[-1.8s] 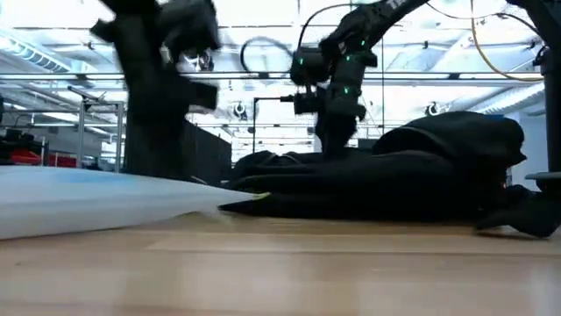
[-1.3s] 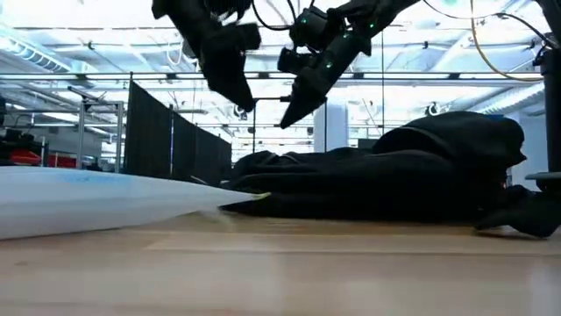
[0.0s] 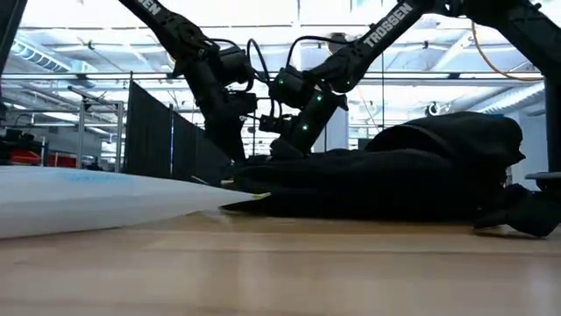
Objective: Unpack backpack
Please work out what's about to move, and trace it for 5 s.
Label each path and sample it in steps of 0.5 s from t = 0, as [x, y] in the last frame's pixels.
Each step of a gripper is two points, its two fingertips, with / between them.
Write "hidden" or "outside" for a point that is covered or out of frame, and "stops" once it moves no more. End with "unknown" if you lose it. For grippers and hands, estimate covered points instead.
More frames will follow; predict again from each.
coiled white cable: hidden [291, 161] [291, 161] [291, 161] [291, 161] hidden [282, 125] [236, 149] [203, 172] [215, 184] [215, 184]
left gripper: [242, 167]/[246, 164] [241, 166]/[245, 163] [234, 146]/[238, 143] [224, 115]/[228, 112] [225, 104]/[230, 101] [225, 105]/[230, 102] [227, 93]/[231, 90] [232, 62]/[237, 58] [238, 47]/[243, 43] [244, 98]/[250, 94] [245, 154]/[250, 150]
right gripper: [266, 171]/[276, 174] [283, 160]/[289, 162] [285, 143]/[299, 141] [276, 120]/[306, 115] [299, 151]/[309, 147] [296, 172]/[312, 174] [277, 104]/[286, 104] [244, 98]/[269, 110] [233, 105]/[264, 121] [292, 162]/[300, 157] [298, 180]/[310, 182]

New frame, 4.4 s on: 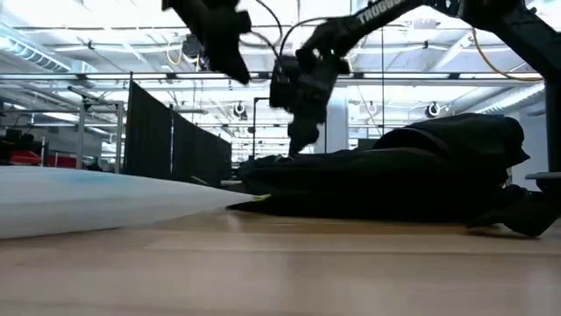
black backpack: [398, 176] [402, 174] [410, 175] [403, 176] [410, 176] [430, 178] [430, 178] [430, 178] [434, 178] [431, 178] [423, 177]
left gripper: [245, 85]/[250, 81] [244, 152]/[249, 147] [249, 162]/[253, 158] [255, 164]/[260, 161] [233, 182]/[242, 178] [216, 188]/[232, 182] [229, 188]/[244, 182] [242, 188]/[256, 182] [249, 187]/[262, 181] [248, 178]/[259, 173] [248, 162]/[254, 158]
right gripper: [290, 158]/[298, 151] [298, 180]/[310, 182] [298, 182]/[310, 184] [286, 183]/[301, 184] [296, 183]/[309, 184] [328, 174]/[337, 174] [312, 177]/[326, 180] [297, 179]/[316, 187] [292, 180]/[311, 188] [286, 175]/[305, 183] [275, 164]/[295, 175]

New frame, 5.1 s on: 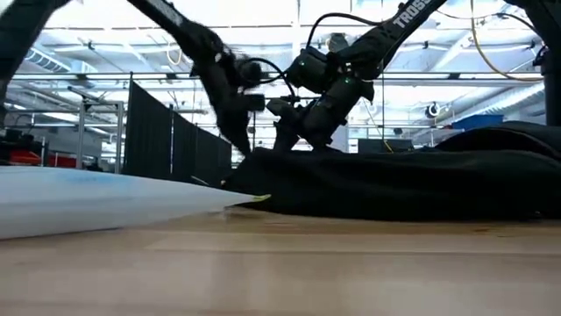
black backpack: [421, 177] [421, 177] [396, 177] [394, 177] [394, 177] [402, 173] [411, 169] [418, 166] [418, 166] [406, 167] [391, 168]
smartphone with pink edge: hidden hidden hidden hidden hidden hidden hidden [348, 108] [346, 91] [290, 82] [235, 95]
left gripper: [248, 159]/[253, 155] [252, 179]/[263, 175] [247, 171]/[259, 169] [246, 169]/[258, 166] [245, 167]/[256, 165] [243, 171]/[253, 168] [241, 174]/[249, 171] [241, 169]/[248, 165] [245, 152]/[251, 148] [239, 120]/[247, 115] [217, 87]/[230, 81]
right gripper: [273, 162]/[294, 173] [282, 176]/[298, 183] [271, 174]/[284, 182] [265, 170]/[276, 179] [265, 163]/[275, 172] [293, 143]/[302, 152] [321, 123]/[329, 132] [352, 106]/[357, 117] [360, 87]/[362, 103] [299, 78]/[305, 94] [233, 91]/[242, 103]

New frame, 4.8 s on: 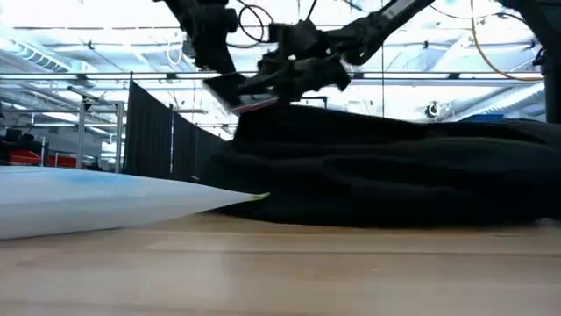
black backpack: [394, 168] [386, 170] [382, 170] [382, 171] [380, 172] stops
smartphone with pink edge: [240, 92] [226, 99] [219, 101] [214, 103] [191, 120] [181, 152] [174, 171] hidden hidden hidden hidden
left gripper: [225, 86]/[237, 80] [205, 87]/[220, 82] [201, 100]/[212, 94] [198, 104]/[209, 97] [180, 110]/[195, 105] [170, 155]/[181, 151] [170, 174]/[177, 170] [185, 151]/[191, 147] [195, 146]/[201, 142] [213, 153]/[223, 147] [231, 160]/[245, 153]
right gripper: [238, 89]/[247, 101] [224, 94]/[234, 106] [218, 96]/[228, 108] [224, 95]/[231, 109] [238, 95]/[237, 112] [260, 114]/[262, 130] [270, 129]/[276, 141] [265, 137]/[275, 142] [274, 156]/[288, 157] [299, 137]/[309, 137] [324, 118]/[330, 117]

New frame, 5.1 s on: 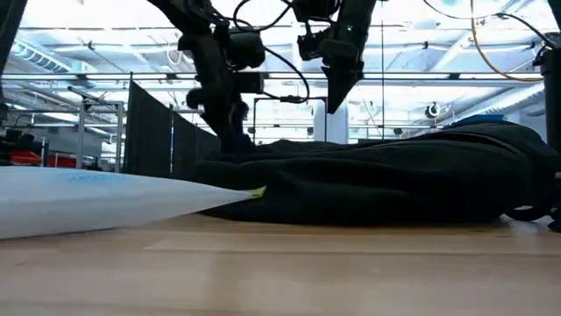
black backpack: [379, 176] [369, 170] [359, 165] [349, 160] [339, 162] [337, 163] [335, 160] [329, 154] [333, 149] [338, 151] [349, 169]
left gripper: [235, 162]/[249, 154] [252, 137]/[263, 131] [269, 113]/[277, 108] [286, 89]/[291, 85] [284, 94]/[290, 90] [273, 91]/[278, 88] [258, 84]/[264, 80] [248, 80]/[254, 77] [256, 70]/[262, 67] [261, 67]/[267, 63] [274, 123]/[281, 119]
right gripper: [329, 114]/[334, 113] [316, 106]/[323, 106] [304, 98]/[311, 100] [292, 90]/[300, 93] [275, 109]/[286, 112] [276, 94]/[282, 96] [288, 83]/[295, 85] [341, 98]/[348, 98] [364, 104]/[372, 104] [369, 102]/[375, 102] [377, 133]/[382, 133]

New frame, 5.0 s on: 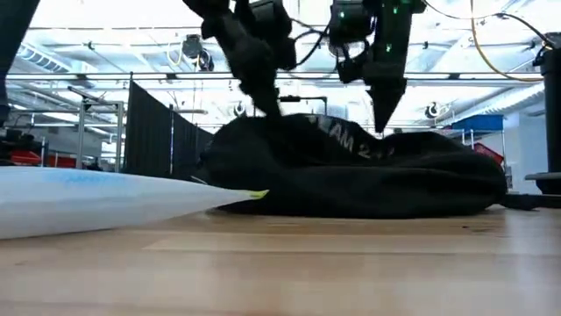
black backpack: [349, 169] [347, 174] [426, 178] [421, 179] stops
white mesh pouch with yellow zipper: [81, 199] [81, 199] [81, 199] [81, 199] [81, 199] [88, 203] [171, 201] [171, 204] [171, 205] [266, 201] [324, 203]
left gripper: [274, 123]/[281, 119] [228, 118]/[233, 115] [153, 145]/[161, 140] [143, 115]/[150, 110] [37, 146]/[46, 140] [9, 191]/[22, 186] [90, 182]/[103, 177] [32, 165]/[47, 160] [2, 187]/[19, 181] [48, 164]/[93, 164] [91, 169]/[154, 171]
right gripper: [377, 133]/[382, 133] [324, 162]/[336, 164] [431, 180]/[443, 180] [343, 81]/[395, 105] [237, 82]/[238, 107] [161, 164]/[177, 169] [276, 190]/[289, 192] [274, 151]/[281, 153] [281, 161]/[288, 163] [269, 172]/[279, 175] [266, 174]/[275, 177]

